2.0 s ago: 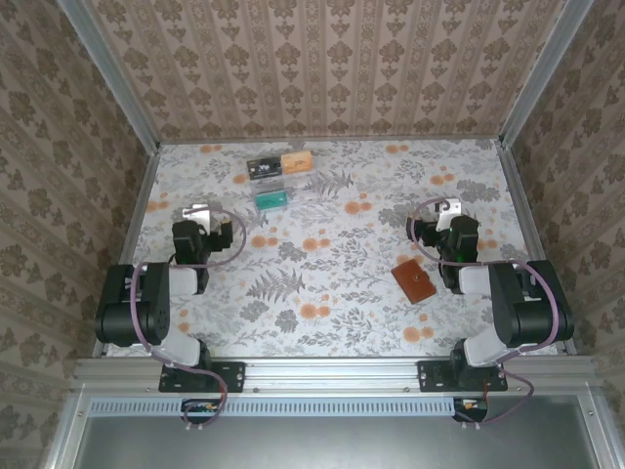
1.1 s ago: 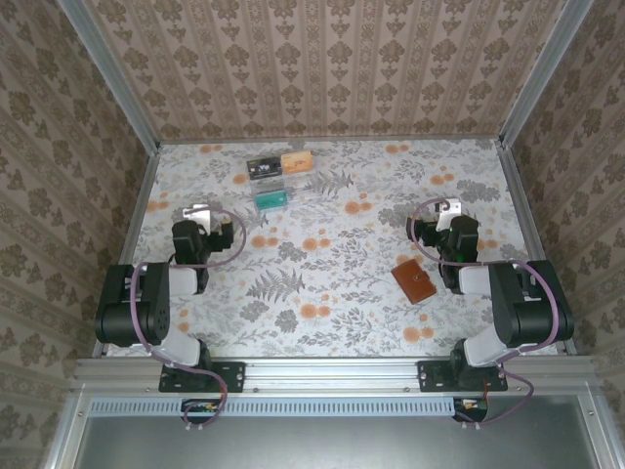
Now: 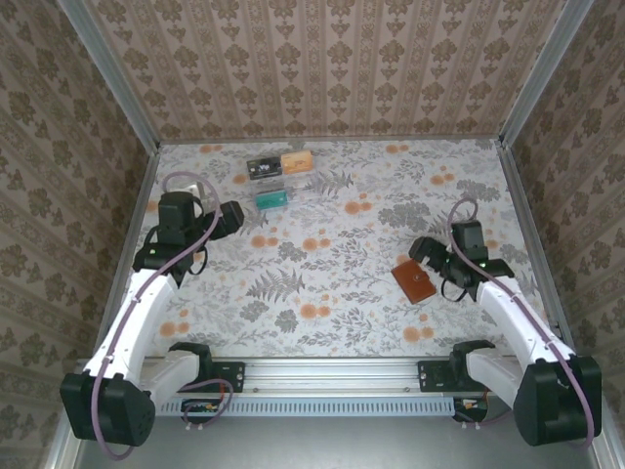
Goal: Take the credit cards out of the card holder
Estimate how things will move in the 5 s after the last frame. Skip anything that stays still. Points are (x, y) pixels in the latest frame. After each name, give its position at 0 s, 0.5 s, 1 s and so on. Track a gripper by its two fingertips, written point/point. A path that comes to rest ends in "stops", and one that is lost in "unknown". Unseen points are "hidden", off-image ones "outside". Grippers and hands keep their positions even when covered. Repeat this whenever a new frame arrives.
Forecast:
brown leather card holder: (413, 280) (390, 272) (367, 264) (362, 263) (362, 263) (361, 263) (354, 264) (328, 263) (319, 266) stops
robot's left gripper: (201, 220)/(234, 209) (211, 224)/(245, 216) (209, 226)/(243, 218) (207, 230)/(241, 222) (208, 232)/(242, 224) (207, 232)/(242, 224) (227, 234)/(255, 227) (280, 249)/(286, 247) (305, 253)/(305, 253) (312, 263)/(312, 263) (312, 263)/(312, 263)
robot's right gripper: (416, 250)/(446, 267) (391, 271)/(422, 284) (350, 270)/(381, 276) (358, 252)/(376, 252) (359, 260)/(372, 258) (364, 259)/(368, 259) (360, 256)/(360, 256) (331, 259)/(332, 259) (325, 260)/(325, 260) (324, 261)/(324, 261) (335, 254)/(335, 254)

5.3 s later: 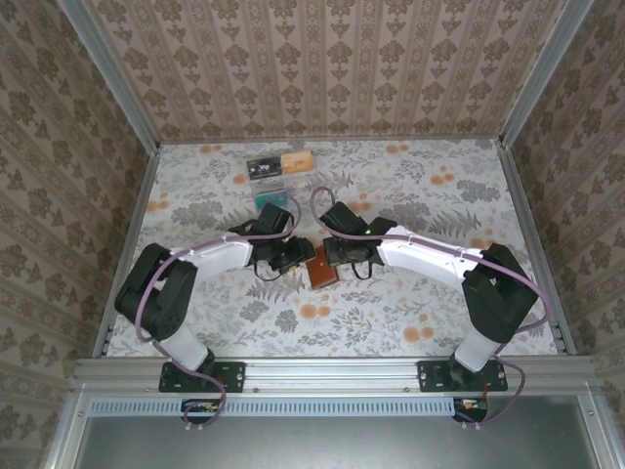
robot's left gripper: (298, 264)/(312, 257) (262, 235)/(290, 222) (258, 242)/(288, 230) (258, 243)/(287, 231) (265, 245)/(294, 236) (285, 257)/(301, 252) (296, 266)/(310, 262) (302, 267)/(315, 263) (305, 266)/(323, 260) (304, 267)/(328, 260) (297, 261)/(311, 258)
robot's right gripper: (336, 251)/(336, 251) (317, 249)/(317, 248) (314, 244)/(314, 244) (350, 244)/(350, 244) (350, 257)/(362, 257) (352, 262)/(358, 262) (352, 263)/(357, 262) (352, 263)/(357, 263) (351, 264)/(358, 264) (349, 261)/(367, 261) (342, 251)/(353, 251)

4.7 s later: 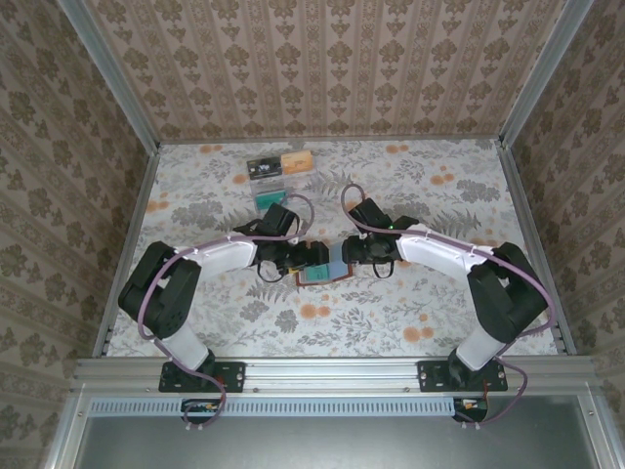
teal credit card: (314, 266) (314, 266) (314, 266) (314, 266) (314, 266) (314, 266) (314, 266) (319, 265) (327, 264) (327, 263) (339, 260)
robot's left gripper: (303, 267)/(326, 261) (301, 260)/(303, 260) (302, 268)/(302, 268) stops
robot's right gripper: (348, 255)/(366, 255) (329, 248)/(336, 248) (321, 258)/(327, 259) (322, 262)/(328, 263) (322, 264)/(328, 265) (325, 265)/(331, 266) (323, 264)/(328, 265) (332, 264)/(333, 264) (332, 262)/(339, 264) (333, 262)/(334, 263) (348, 260)/(349, 260)

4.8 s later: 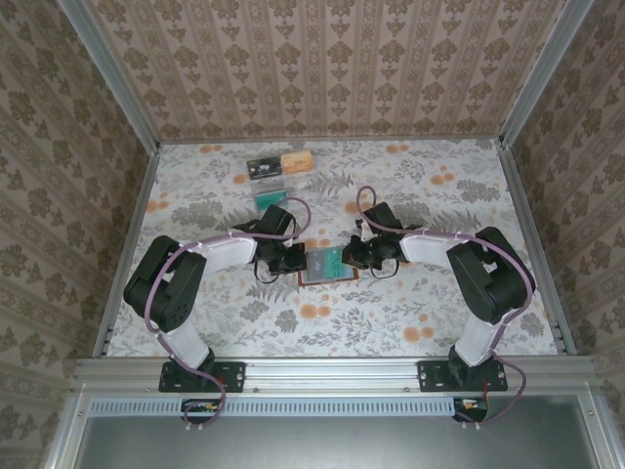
teal credit card: (334, 262) (346, 258) (339, 225) (320, 209) (307, 202) (298, 199) (285, 199) (280, 198) hidden hidden hidden
robot's left gripper: (303, 268)/(303, 268) (299, 264)/(300, 264) (276, 220)/(292, 212) (295, 207)/(301, 201) (302, 203)/(303, 201) (301, 207)/(301, 207) (280, 198)/(280, 198) (274, 201)/(274, 201) stops
robot's right gripper: (343, 261)/(344, 262) (352, 255)/(353, 255) (346, 223)/(347, 223) (326, 202)/(326, 202) (319, 200)/(320, 201) (317, 197)/(330, 208) (337, 200)/(356, 206) (351, 206)/(372, 211) (354, 205)/(375, 210) stops

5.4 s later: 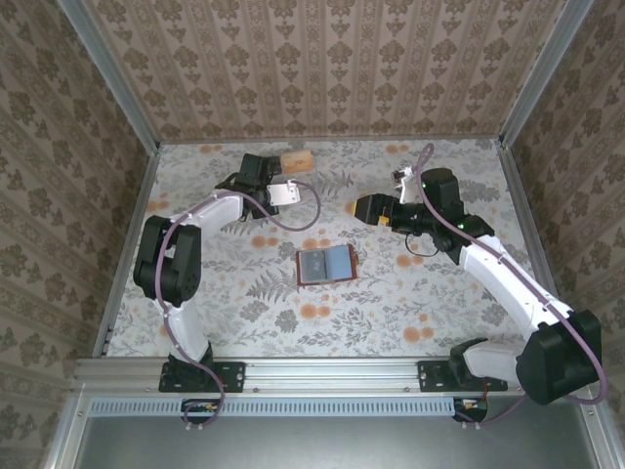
robot's left gripper: (272, 199)/(272, 199) (272, 199)/(272, 200) (269, 195)/(271, 201) (266, 187)/(268, 194) (255, 161)/(272, 186) (212, 168)/(249, 177) (243, 230)/(258, 225) (290, 255)/(302, 250) (303, 261)/(312, 257) (305, 263)/(314, 259) (307, 264)/(317, 260)
robot's right gripper: (353, 209)/(375, 215) (353, 209)/(374, 216) (352, 209)/(374, 217) (351, 208)/(372, 216) (348, 210)/(369, 217) (327, 230)/(350, 231) (327, 246)/(342, 246) (343, 256)/(351, 256) (349, 264)/(353, 264) stops

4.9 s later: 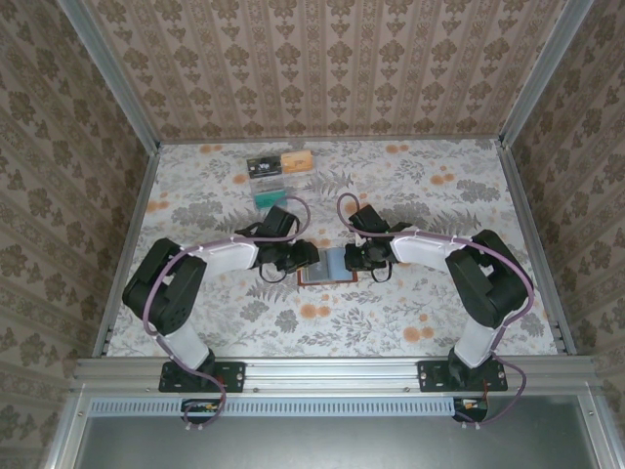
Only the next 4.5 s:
robot's left gripper: (307, 264)/(316, 260) (310, 264)/(324, 258) (316, 263)/(333, 257) (335, 254)/(348, 250) (338, 258)/(350, 253) (314, 258)/(314, 258) (310, 268)/(310, 268) stops
robot's right gripper: (349, 265)/(353, 265) (349, 265)/(353, 265) (347, 265)/(353, 265) (356, 255)/(365, 256) (358, 248)/(367, 249) (338, 254)/(343, 255) (331, 262)/(336, 263) (330, 265)/(334, 267) (332, 265)/(333, 265) (333, 262)/(338, 264)

